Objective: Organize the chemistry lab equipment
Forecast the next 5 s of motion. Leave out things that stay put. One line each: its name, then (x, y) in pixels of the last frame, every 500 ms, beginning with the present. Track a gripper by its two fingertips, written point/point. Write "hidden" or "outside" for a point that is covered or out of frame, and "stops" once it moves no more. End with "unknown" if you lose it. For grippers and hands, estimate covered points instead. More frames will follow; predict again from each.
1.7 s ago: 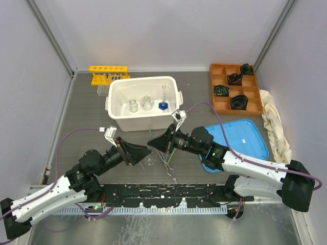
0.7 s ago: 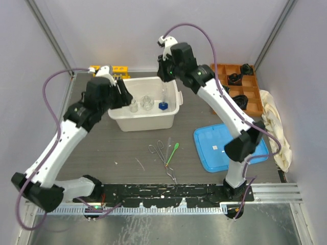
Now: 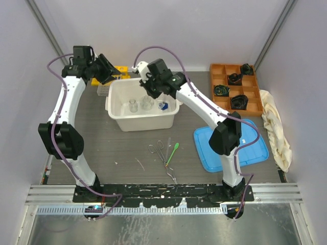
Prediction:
long-necked clear glass flask: (157, 99) (155, 103) (153, 107) (154, 108) (154, 109) stops
robot's left gripper: (116, 78)/(121, 73) (116, 83)/(121, 78) (116, 82)/(120, 77) (116, 80)/(121, 76) (114, 79)/(119, 74) (112, 82)/(117, 77) (110, 81)/(116, 77) (110, 84)/(116, 78) (110, 84)/(117, 79) (111, 85)/(117, 79) (109, 81)/(116, 75)
robot's right gripper: (149, 94)/(149, 93) (149, 105)/(150, 104) (148, 110)/(148, 109) (149, 113)/(149, 112) (152, 114)/(152, 113) (152, 114)/(153, 114) (153, 116)/(153, 115) (153, 118)/(154, 115) (153, 119)/(155, 115) (152, 113)/(154, 107) (154, 82)/(161, 76)

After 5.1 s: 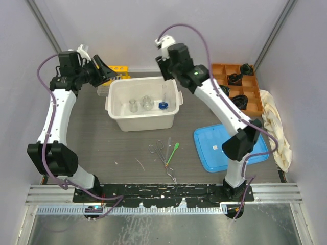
metal crucible tongs: (163, 159) (163, 159) (163, 159) (163, 159) (162, 160) (162, 160) (161, 161) (160, 162) (159, 157) (161, 147) (161, 130)
robot's left gripper: (111, 79)/(118, 74) (124, 91)/(131, 89) (138, 129)/(145, 130) (135, 135)/(143, 135) (134, 137)/(142, 137) (133, 137)/(141, 137) (132, 137)/(140, 137) (130, 137)/(139, 137) (125, 134)/(134, 134) (122, 128)/(132, 127) (118, 102)/(129, 99)
robot's right gripper: (164, 71)/(172, 66) (175, 108)/(184, 105) (179, 150)/(188, 147) (166, 163)/(174, 157) (160, 161)/(167, 156) (160, 163)/(165, 159) (160, 163)/(164, 159) (158, 164)/(162, 161) (159, 164)/(160, 163) (160, 155)/(162, 154) (164, 129)/(166, 127)

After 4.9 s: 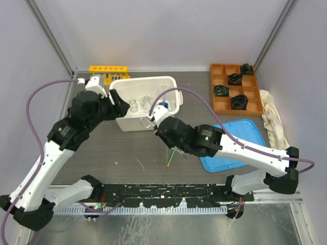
metal crucible tongs: (161, 136) (154, 85) (147, 96) (145, 100) (143, 104) (141, 108) (142, 109) (144, 110) (146, 111) stops
robot's left gripper: (117, 106)/(129, 104) (118, 82)/(126, 76) (102, 89)/(108, 82) (102, 92)/(108, 84) (99, 92)/(105, 85) (96, 96)/(101, 88) (93, 98)/(98, 90) stops
robot's right gripper: (164, 134)/(166, 132) (154, 83)/(156, 82) (147, 96)/(148, 94) (144, 96)/(144, 94) (143, 106)/(143, 104) (142, 109)/(142, 107) (143, 114)/(143, 113) (144, 116)/(144, 114) (145, 119)/(146, 117) stops

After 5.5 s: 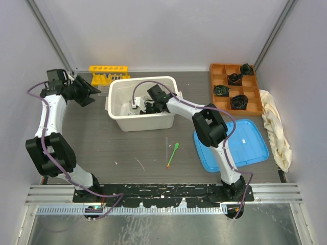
robot's left gripper: (95, 100)/(100, 92) (95, 99)/(100, 92) (95, 99)/(100, 92) (96, 99)/(101, 91) (96, 98)/(100, 91) (98, 96)/(103, 89) (98, 96)/(102, 88) (94, 106)/(99, 98) (93, 112)/(99, 105) (95, 115)/(101, 108) (95, 116)/(102, 109)
robot's right gripper: (147, 121)/(147, 120) (147, 121)/(147, 120) (147, 121)/(147, 119) (145, 117)/(146, 109) (146, 93)/(150, 85) (174, 63)/(179, 61) (183, 116)/(191, 116) (183, 138)/(191, 139) (180, 145)/(187, 146) (171, 150)/(178, 152) (173, 152)/(175, 152)

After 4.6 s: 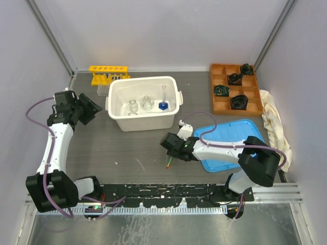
green plastic spoon: (173, 154) (173, 155) (177, 146) (176, 101) (148, 93) (148, 100) (150, 108) (151, 112) stops
robot's left gripper: (95, 116)/(102, 108) (95, 116)/(102, 109) (96, 117)/(102, 109) (99, 118)/(105, 111) (91, 106)/(99, 99) (92, 108)/(100, 100) (90, 107)/(98, 99) stops
robot's right gripper: (171, 150)/(177, 152) (174, 152)/(174, 152) (178, 140)/(178, 140) (171, 87)/(172, 87) (145, 90)/(145, 90) (146, 108)/(146, 108) (147, 114)/(147, 114) (148, 115)/(148, 115) (150, 117)/(150, 117) stops

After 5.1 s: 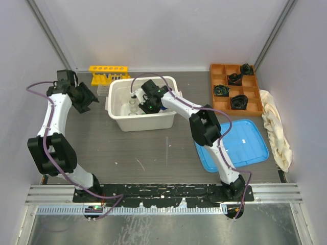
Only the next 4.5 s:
clear plastic pipette: (167, 150) (167, 150) (167, 150) (167, 150) (167, 150) (167, 150) (167, 150) (170, 142) (175, 128) (180, 115)
robot's left gripper: (90, 109)/(98, 101) (92, 110)/(99, 102) (92, 112)/(99, 104) (91, 113)/(97, 104) (94, 118)/(102, 110) (97, 129)/(105, 122) (98, 133)/(107, 126) (99, 133)/(107, 126) (99, 130)/(107, 123) (101, 114)/(109, 107)
robot's right gripper: (149, 119)/(150, 117) (150, 107)/(153, 104) (171, 78)/(175, 77) (183, 119)/(191, 119) (182, 154)/(190, 153) (168, 154)/(176, 152) (165, 150)/(171, 149) (166, 150)/(170, 149) (172, 154)/(172, 154) (177, 108)/(178, 108)

